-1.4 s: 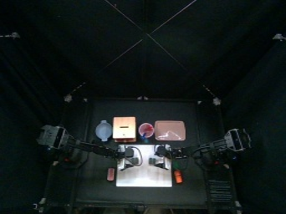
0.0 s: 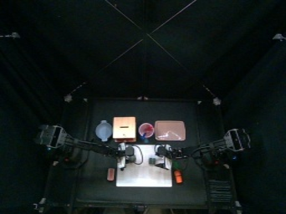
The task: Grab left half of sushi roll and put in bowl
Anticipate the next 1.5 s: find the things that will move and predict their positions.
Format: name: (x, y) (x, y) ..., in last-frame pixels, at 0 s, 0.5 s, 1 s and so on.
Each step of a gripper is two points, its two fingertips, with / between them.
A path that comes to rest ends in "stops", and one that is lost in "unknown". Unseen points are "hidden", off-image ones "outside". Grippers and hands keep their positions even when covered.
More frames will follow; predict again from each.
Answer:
left gripper: (122, 170)/(122, 155) (111, 156)/(108, 142) (101, 142)/(94, 129) (102, 141)/(95, 129)

